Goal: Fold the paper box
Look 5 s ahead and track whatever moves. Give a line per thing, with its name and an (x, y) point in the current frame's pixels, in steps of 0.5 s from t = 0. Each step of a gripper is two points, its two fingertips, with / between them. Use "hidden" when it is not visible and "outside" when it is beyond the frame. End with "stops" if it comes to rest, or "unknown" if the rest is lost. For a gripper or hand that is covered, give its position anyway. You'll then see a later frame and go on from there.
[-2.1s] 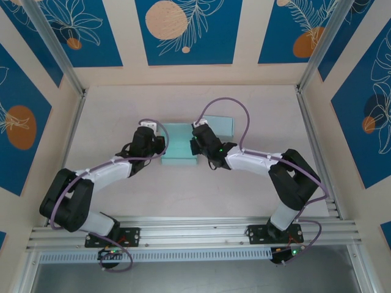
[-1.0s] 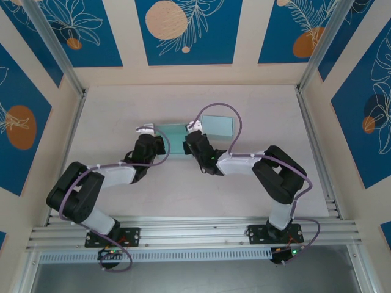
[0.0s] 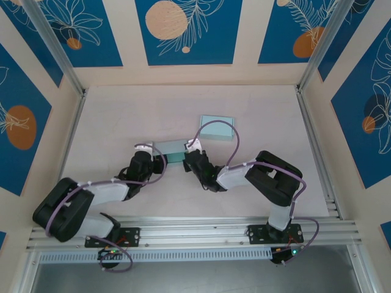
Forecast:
robot's left gripper: (155, 156)/(164, 156) (143, 166)/(162, 166) (142, 156)/(159, 157) (165, 154)/(173, 155) (171, 152)/(177, 152) (173, 152)/(178, 152) (165, 151)/(177, 152) (148, 148)/(158, 147) (148, 157)/(152, 156) (144, 156)/(151, 153) (146, 154)/(154, 150)
robot's right gripper: (189, 152)/(189, 151) (188, 153)/(189, 152) (189, 154)/(190, 153) (188, 154)/(192, 153) (184, 162)/(200, 156) (192, 150)/(207, 145) (191, 140)/(204, 139) (186, 144)/(197, 143) (185, 147)/(196, 147) (183, 147)/(195, 149) (182, 146)/(193, 149)

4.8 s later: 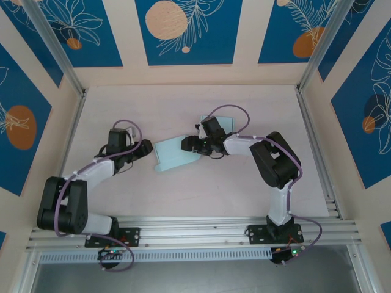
light blue paper box: (175, 153) (175, 153) (173, 151) (169, 148) (169, 149) (175, 151) (186, 156) (188, 160) stops
robot's left gripper: (142, 150)/(151, 146) (149, 155)/(158, 150) (154, 150)/(156, 149) (149, 147)/(149, 146) (148, 146)/(149, 146) (139, 141)/(150, 138) (168, 153)/(179, 175) (174, 153)/(180, 172) (175, 160)/(178, 169) stops
robot's right gripper: (182, 147)/(194, 149) (181, 146)/(192, 149) (180, 146)/(190, 149) (177, 146)/(186, 150) (173, 148)/(180, 151) (183, 147)/(188, 152) (192, 154)/(196, 160) (192, 157)/(197, 163) (192, 155)/(197, 163) (213, 142)/(220, 155) (217, 147)/(229, 151)

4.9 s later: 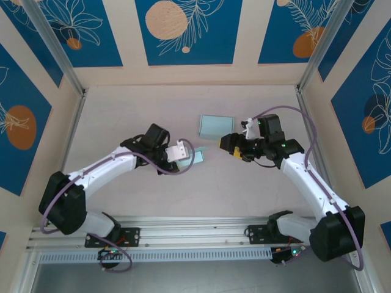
robot's left gripper: (176, 160)/(178, 168) (179, 157)/(180, 168) (179, 140)/(183, 161) (161, 138)/(172, 151) (160, 149)/(169, 155) (163, 156)/(170, 159) (168, 157)/(169, 157) (170, 153)/(170, 153) stops
robot's right gripper: (219, 145)/(230, 151) (212, 149)/(227, 149) (208, 146)/(222, 143) (208, 145)/(220, 140) (203, 148)/(215, 141) (202, 147)/(212, 141) (204, 149)/(209, 146) (204, 151)/(207, 150) (203, 148)/(207, 146) (201, 146)/(207, 145) (205, 146)/(211, 145)

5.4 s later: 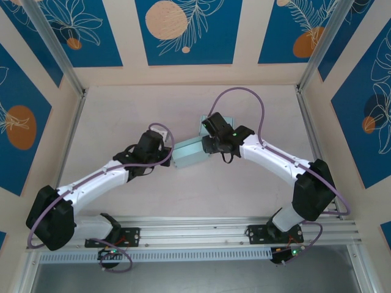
light blue paper box: (190, 152) (192, 149) (194, 145) (194, 146) (194, 146) (194, 146) (192, 146) (190, 146) stops
robot's left gripper: (169, 152)/(170, 152) (170, 152)/(170, 152) (175, 141)/(176, 141) (174, 142)/(174, 142) (174, 142)/(174, 142) (174, 142)/(174, 142) (172, 140)/(176, 142) (166, 139)/(170, 141) (162, 136)/(169, 140) (168, 138)/(169, 139) (170, 141)/(170, 141)
robot's right gripper: (208, 144)/(215, 142) (206, 140)/(216, 135) (207, 129)/(215, 123) (213, 135)/(221, 130) (211, 136)/(219, 130) (213, 134)/(215, 133) (210, 135)/(210, 135) (211, 136)/(211, 136) (210, 137)/(210, 137) stops

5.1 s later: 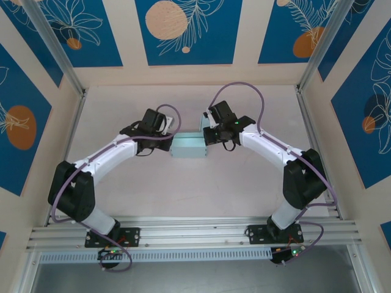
robot's left gripper: (170, 141)/(170, 141) (169, 142)/(170, 142) (168, 141)/(169, 141) (170, 140)/(170, 140) (172, 139)/(172, 139) (171, 140)/(171, 140) (168, 139)/(169, 139) (167, 140)/(168, 140) (158, 144)/(171, 145) (152, 140)/(172, 140) (155, 138)/(170, 134)

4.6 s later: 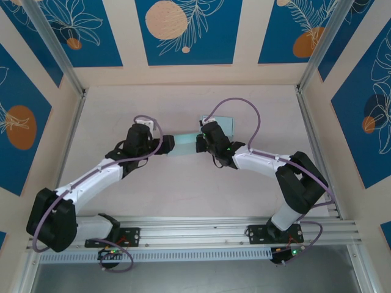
robot's left gripper: (152, 140)/(170, 139) (156, 138)/(170, 134) (162, 138)/(167, 136) (162, 139)/(165, 138) (162, 140)/(165, 139) (163, 139)/(166, 138) (164, 139)/(166, 138) (162, 142)/(167, 141) (162, 144)/(163, 144) stops
robot's right gripper: (200, 137)/(200, 137) (199, 138)/(200, 138) (199, 138)/(199, 138) (199, 139)/(199, 139) (194, 145)/(206, 143) (193, 137)/(207, 138) (196, 140)/(206, 144) (196, 142)/(203, 145) (198, 140)/(200, 142) (199, 139)/(201, 140) (197, 137)/(199, 137)

